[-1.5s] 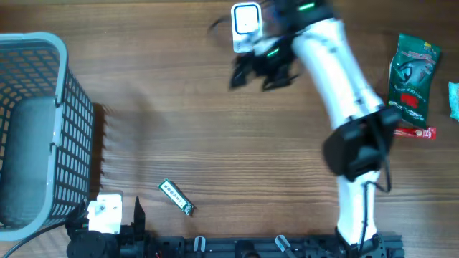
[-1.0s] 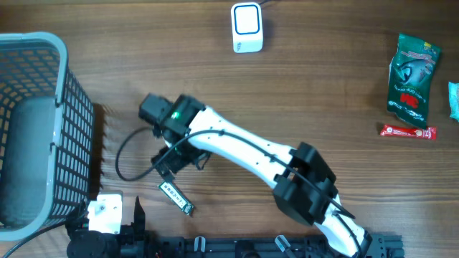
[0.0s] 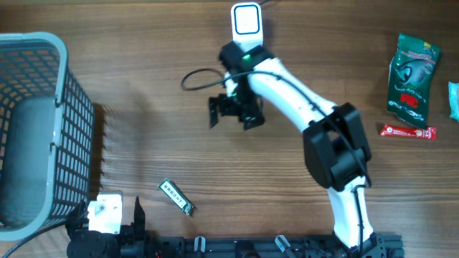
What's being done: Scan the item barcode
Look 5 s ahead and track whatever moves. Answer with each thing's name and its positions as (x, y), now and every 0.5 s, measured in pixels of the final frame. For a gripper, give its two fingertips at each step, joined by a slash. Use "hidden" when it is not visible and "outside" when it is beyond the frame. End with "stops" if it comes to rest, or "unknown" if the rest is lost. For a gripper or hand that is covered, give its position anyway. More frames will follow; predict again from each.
small green and white gum pack: (176, 196) (176, 196) (176, 196) (176, 196) (176, 196) (176, 196) (230, 155) (265, 135) (266, 128) (259, 123) (251, 118)
robot's left gripper: (89, 199)/(135, 198) (89, 199)/(135, 198) (81, 182)/(130, 182) outside/(73, 163) outside/(32, 214) outside/(25, 210) outside/(28, 206) (72, 157)/(128, 157) (115, 149)/(156, 151) (117, 154)/(158, 156) (123, 170)/(162, 172)
robot's right gripper: (213, 126)/(244, 127) (251, 112)/(282, 118) (251, 114)/(283, 119) (236, 129)/(269, 130) (165, 183)/(194, 166) (170, 194)/(179, 186) (214, 159)/(220, 157) (266, 127)/(291, 128) (241, 135)/(270, 148) (240, 125)/(248, 138) (225, 81)/(240, 107)

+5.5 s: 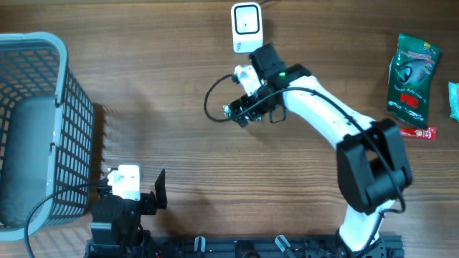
small green and white gum pack: (243, 113) (247, 111) (254, 48) (242, 27) (258, 13) (384, 40) (439, 117) stops
robot's right gripper: (233, 118)/(257, 102) (241, 108)/(247, 100) (253, 41)/(254, 40) (235, 14)/(235, 13) (252, 4)/(253, 3) (396, 58)/(398, 58) (437, 108)/(454, 116) (422, 6)/outside outside outside (380, 117)/(420, 116)

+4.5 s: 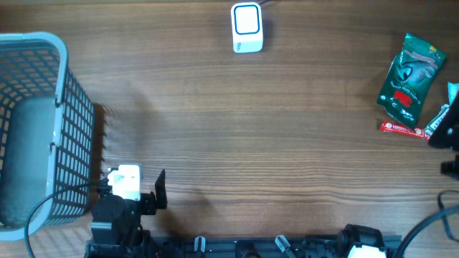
robot's left gripper: (123, 170)/(162, 172) (123, 170)/(162, 172) (123, 170)/(162, 172) (123, 170)/(162, 172) (123, 170)/(162, 172) (123, 170)/(162, 172) (123, 170)/(162, 172) (123, 170)/(162, 172) (114, 135)/(155, 136) stops
robot's right gripper: outside (380, 117)/(420, 116) (346, 125)/(379, 129) (342, 128)/(374, 133) (338, 129)/(375, 132) stops

